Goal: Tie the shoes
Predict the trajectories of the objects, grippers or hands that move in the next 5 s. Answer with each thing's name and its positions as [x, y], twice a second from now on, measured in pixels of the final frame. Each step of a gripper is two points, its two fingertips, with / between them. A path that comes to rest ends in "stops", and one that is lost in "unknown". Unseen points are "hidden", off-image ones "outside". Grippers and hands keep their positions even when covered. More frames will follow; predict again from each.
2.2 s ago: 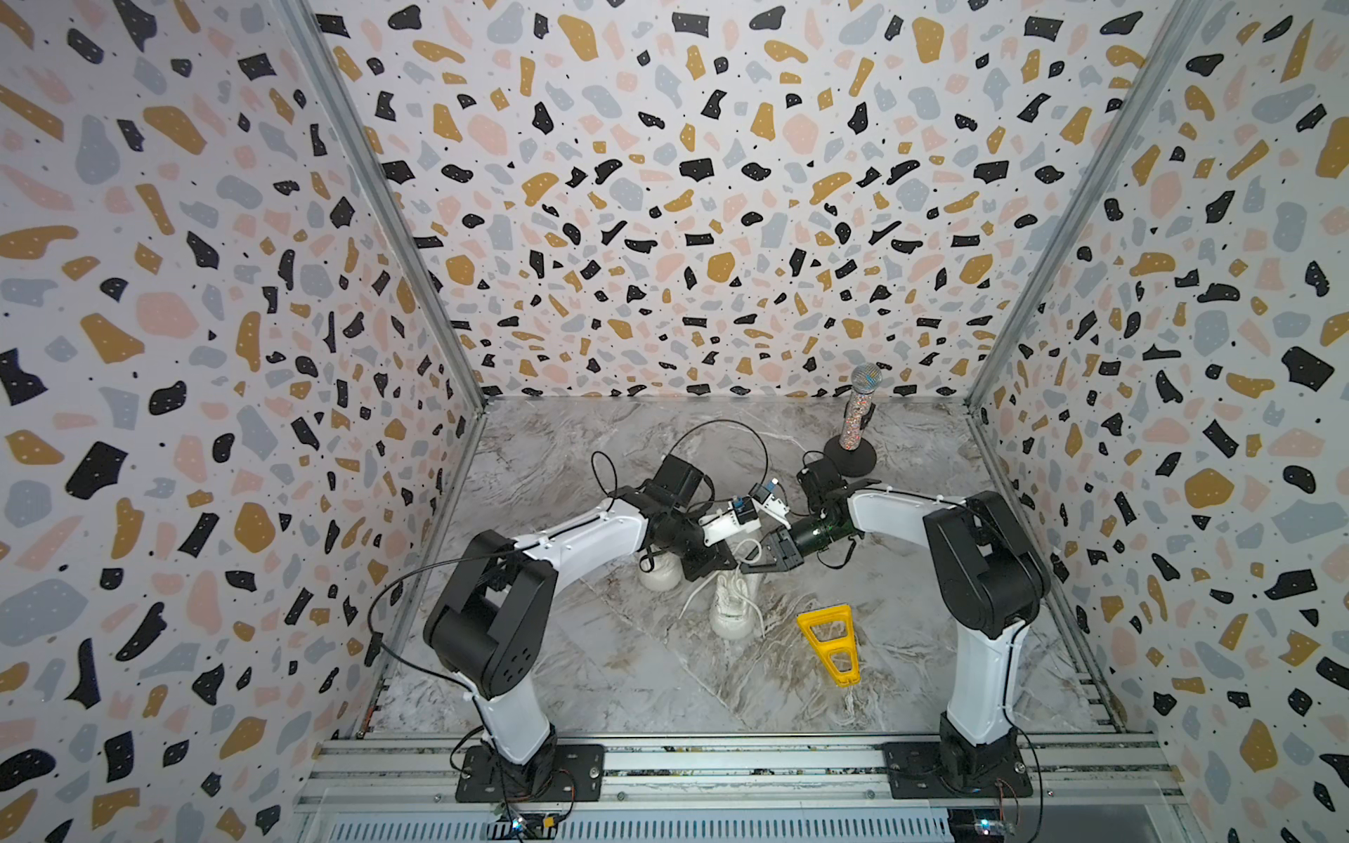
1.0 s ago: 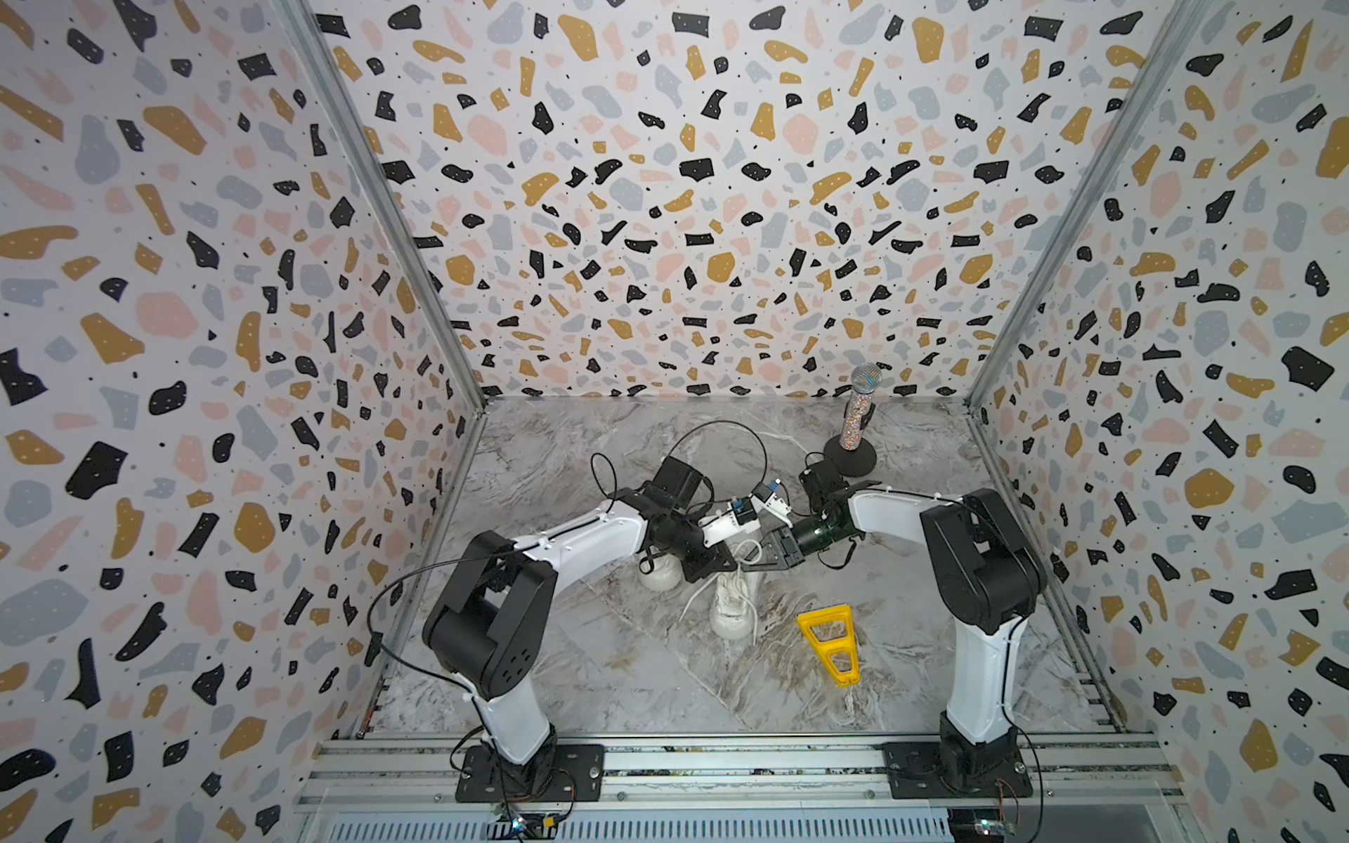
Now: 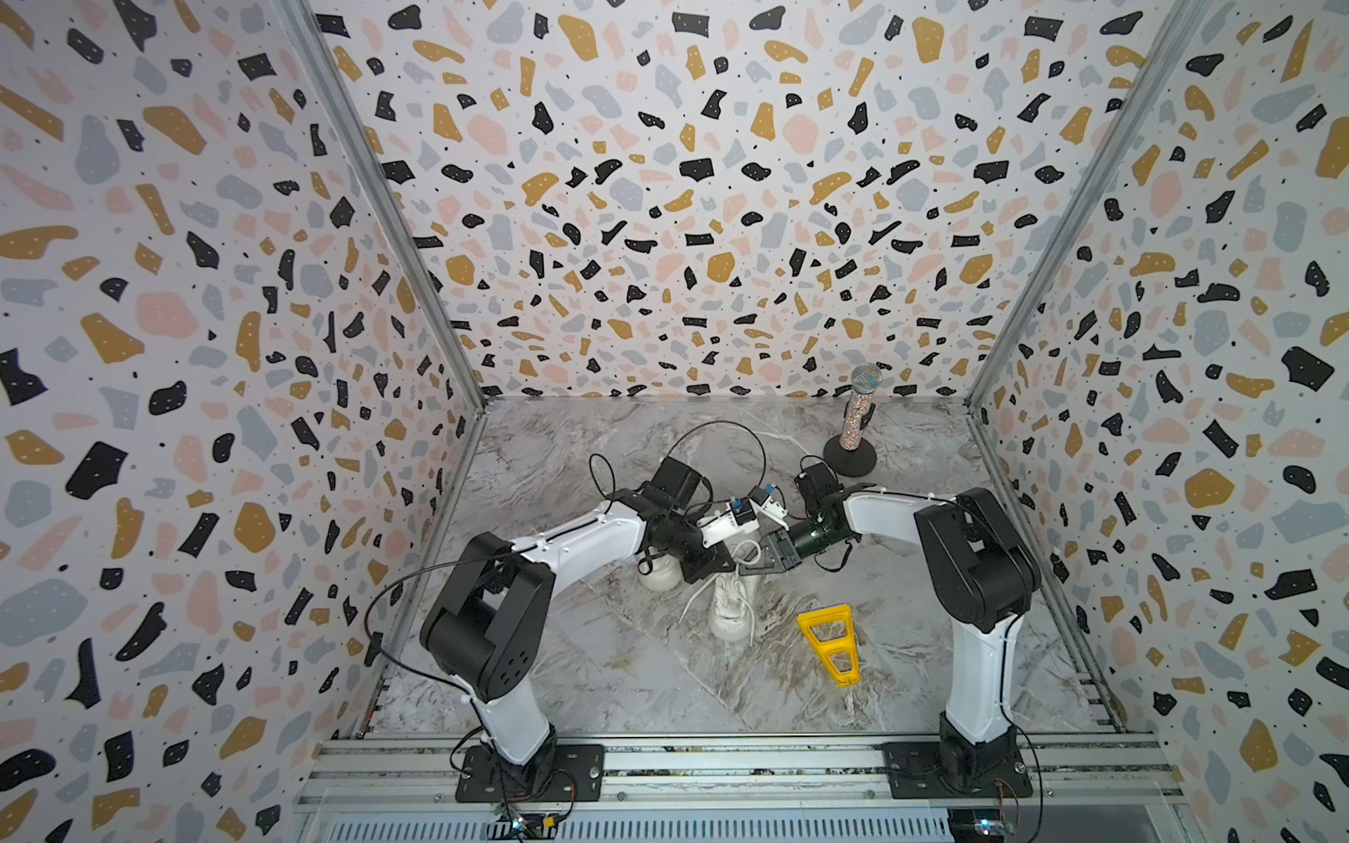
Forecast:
right gripper: [738, 565]/[742, 573] [739, 567]/[742, 575] [739, 570]/[742, 577] [740, 571]/[742, 577] [740, 571]/[742, 577] [740, 571]/[742, 577] [740, 571]/[743, 577] [742, 571]/[744, 577] [755, 571]/[757, 577] [767, 571]/[769, 577] [767, 569]/[769, 576]

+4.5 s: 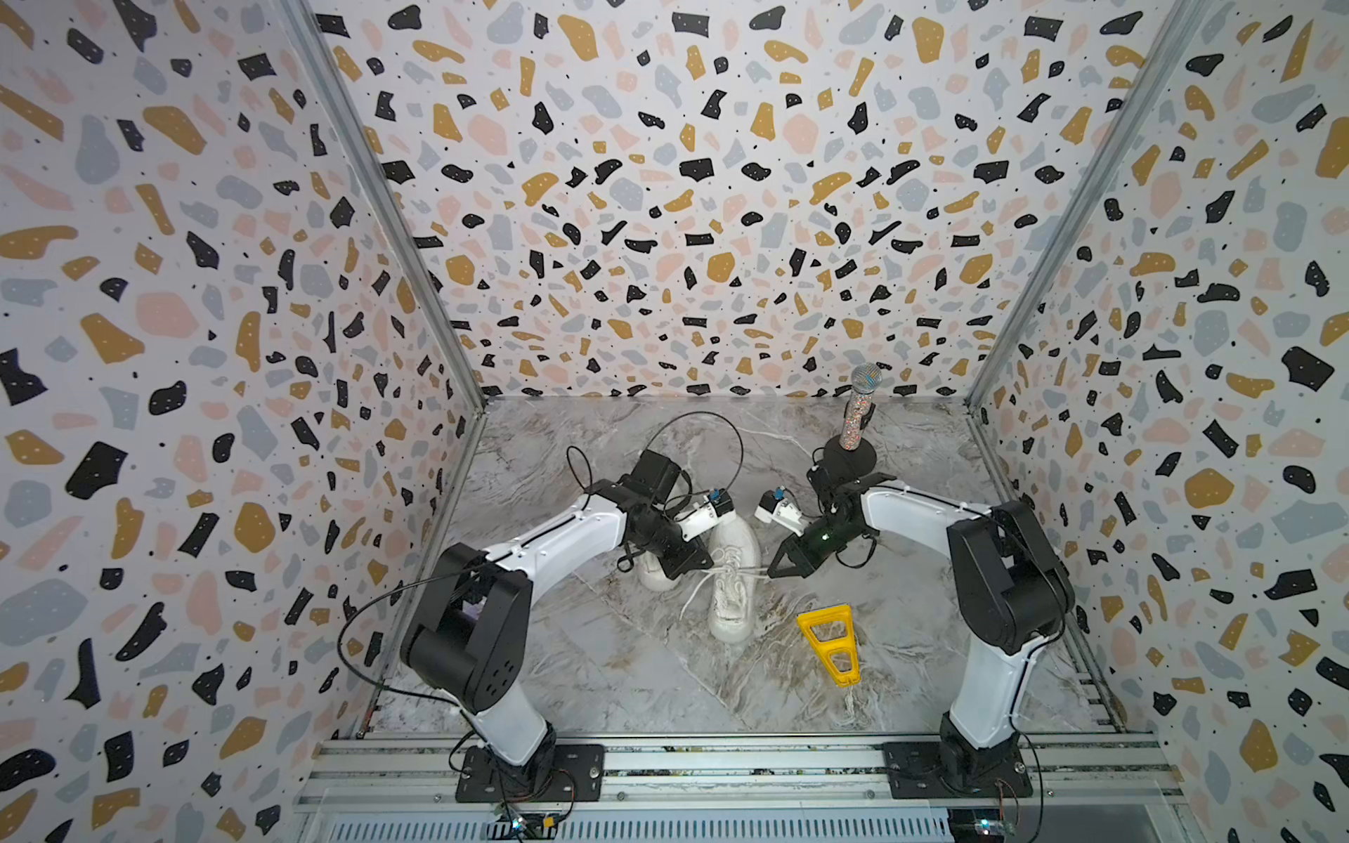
left gripper: [712, 567]/[715, 563] [710, 568]/[712, 564] [707, 569]/[709, 564] [692, 569]/[701, 561] [685, 585]/[697, 576] [691, 590]/[700, 583] [691, 584]/[701, 577] [688, 580]/[698, 574] [684, 577]/[696, 570] [696, 561]/[708, 554] [704, 567]/[715, 561]
right gripper: [767, 571]/[769, 577] [767, 569]/[769, 576] [767, 568]/[769, 574] [761, 561]/[767, 569] [743, 560]/[751, 571] [730, 566]/[737, 575] [732, 565]/[739, 572] [741, 559]/[748, 566] [749, 553]/[757, 561] [761, 554]/[769, 565] [746, 571]/[752, 580]

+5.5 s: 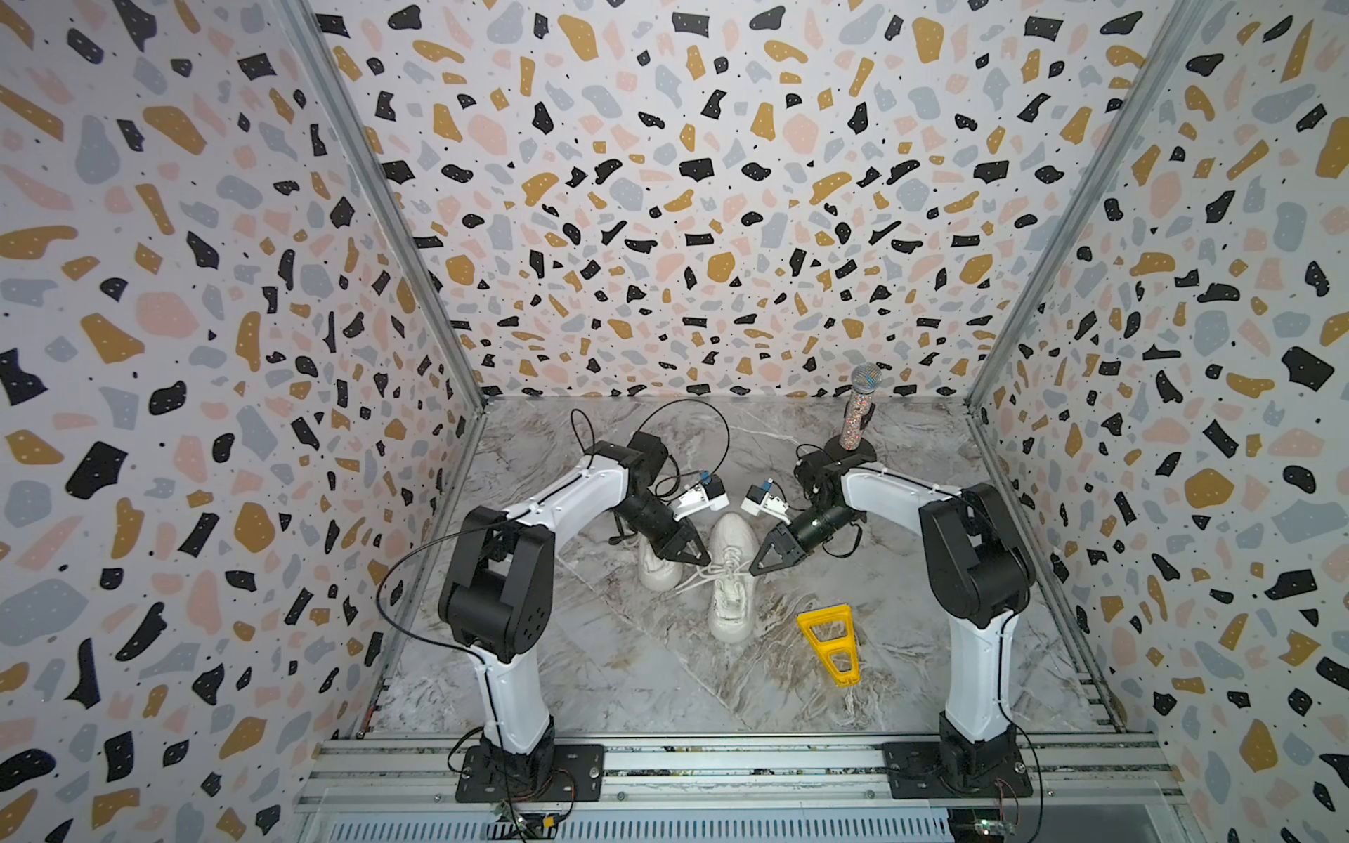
left gripper: [706, 565]/[710, 561] [696, 573]/[698, 569] [681, 577]/[683, 573] [677, 577]/[683, 572] [682, 578]/[693, 574] [696, 596]/[708, 591] [686, 592]/[698, 586] [666, 597]/[678, 593] [656, 606]/[667, 601] [650, 594]/[663, 586] [643, 561]/[658, 546]
right gripper: [750, 569]/[752, 575] [755, 575]/[757, 582] [763, 575]/[765, 582] [766, 575]/[768, 581] [761, 573]/[765, 580] [761, 573]/[765, 580] [759, 564]/[764, 571] [756, 552]/[763, 560] [755, 550]/[763, 558] [765, 548]/[776, 557] [773, 540]/[786, 550]

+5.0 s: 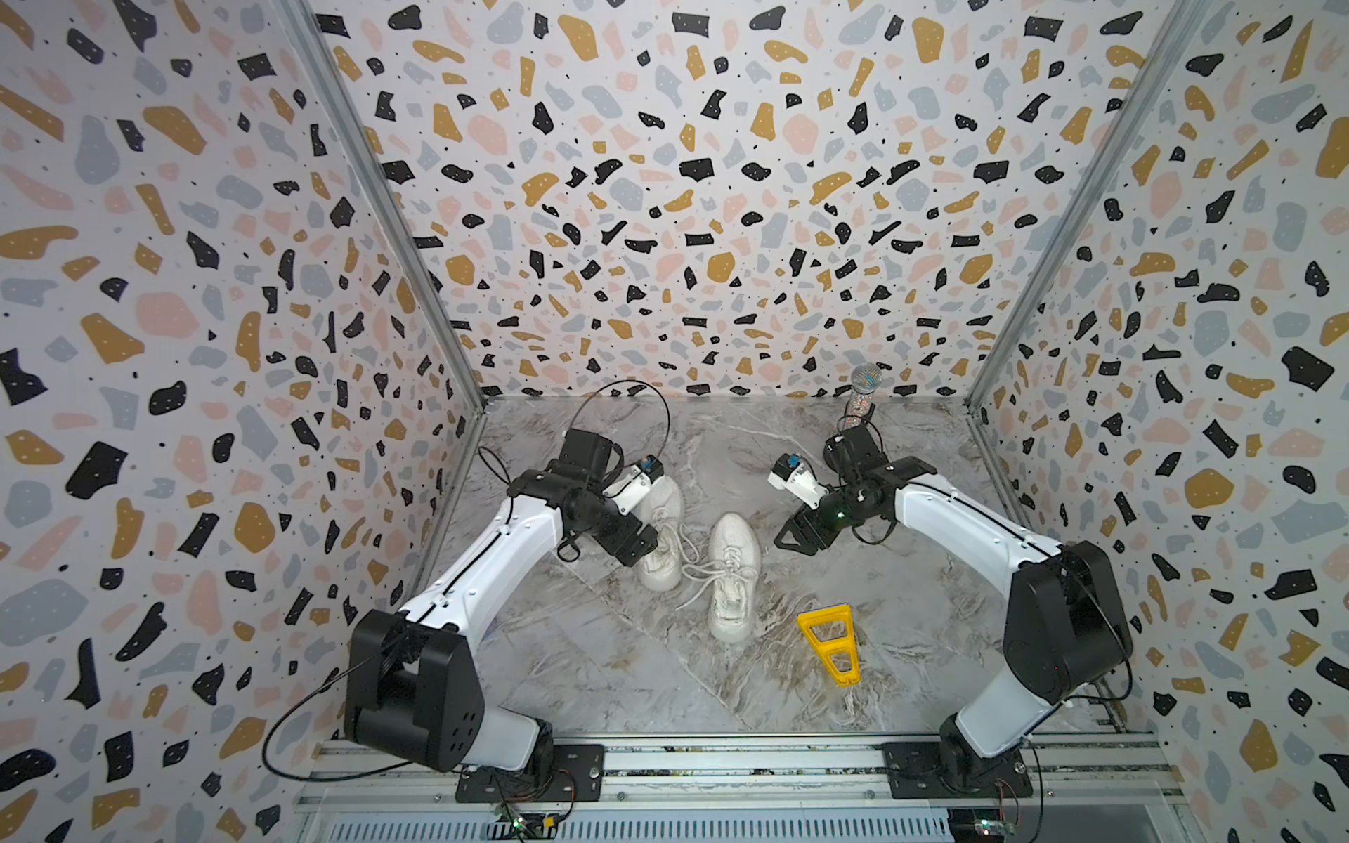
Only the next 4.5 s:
left gripper: [643, 558]/[658, 544] [687, 566]/[700, 559] [689, 580]/[700, 574] [690, 588]/[697, 582] stops
right gripper: [774, 540]/[786, 550] [762, 561]/[768, 569] [748, 568]/[754, 574] [741, 575]/[746, 582] [740, 575]/[744, 582] [740, 575]/[744, 582] [743, 576]/[747, 582] [750, 579]/[755, 585] [749, 571]/[755, 577] [749, 563]/[755, 570]

